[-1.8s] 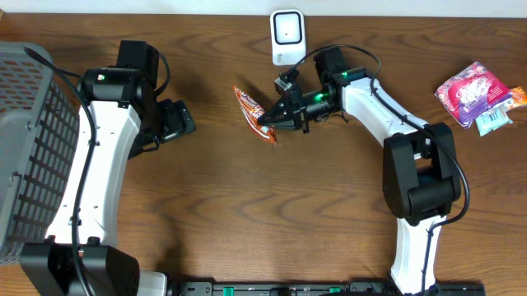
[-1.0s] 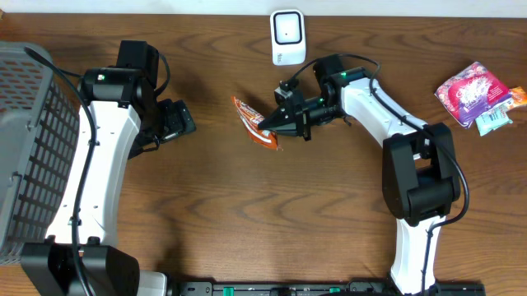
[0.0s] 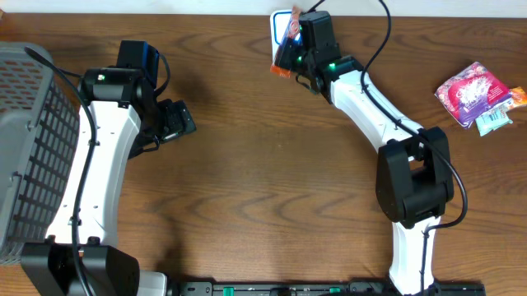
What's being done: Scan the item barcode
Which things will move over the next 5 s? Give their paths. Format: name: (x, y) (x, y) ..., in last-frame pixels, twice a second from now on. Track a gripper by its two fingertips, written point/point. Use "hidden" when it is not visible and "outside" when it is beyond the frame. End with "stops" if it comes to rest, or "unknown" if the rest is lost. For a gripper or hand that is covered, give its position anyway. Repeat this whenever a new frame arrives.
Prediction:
orange-red candy bar: (287, 42) (302, 28) (366, 50) (443, 80) (493, 115) (502, 149) (503, 151) stops
robot's right gripper: (283, 48)/(283, 48) (300, 29)/(300, 29) (301, 44)/(301, 44) (426, 57)/(426, 57) (518, 108)/(518, 108) (493, 108)/outside (493, 85)/(525, 119) (418, 137)/(461, 157) (393, 182)/(430, 200) (393, 189)/(429, 210) (379, 184)/(418, 196)

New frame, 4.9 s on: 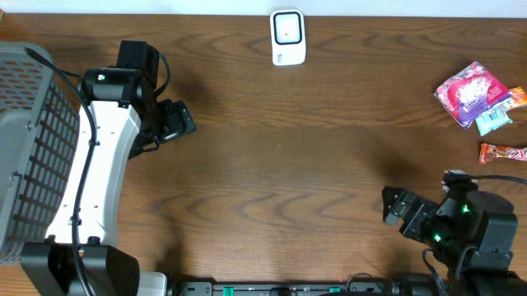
robot's right gripper: (384, 189)/(423, 203) (367, 176)/(404, 178) (364, 176)/(404, 169) (362, 173)/(404, 163) (364, 174)/(408, 164) (376, 169)/(422, 166) stops

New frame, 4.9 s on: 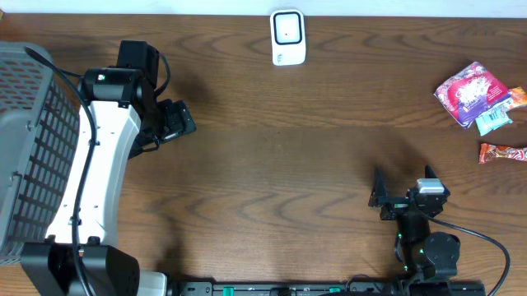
robot's left gripper: (144, 145)/(185, 130) (141, 148)/(182, 134) (143, 177)/(182, 166) (136, 184)/(176, 173) (133, 176)/(172, 166) (130, 170)/(174, 165) (131, 169)/(176, 167) stops

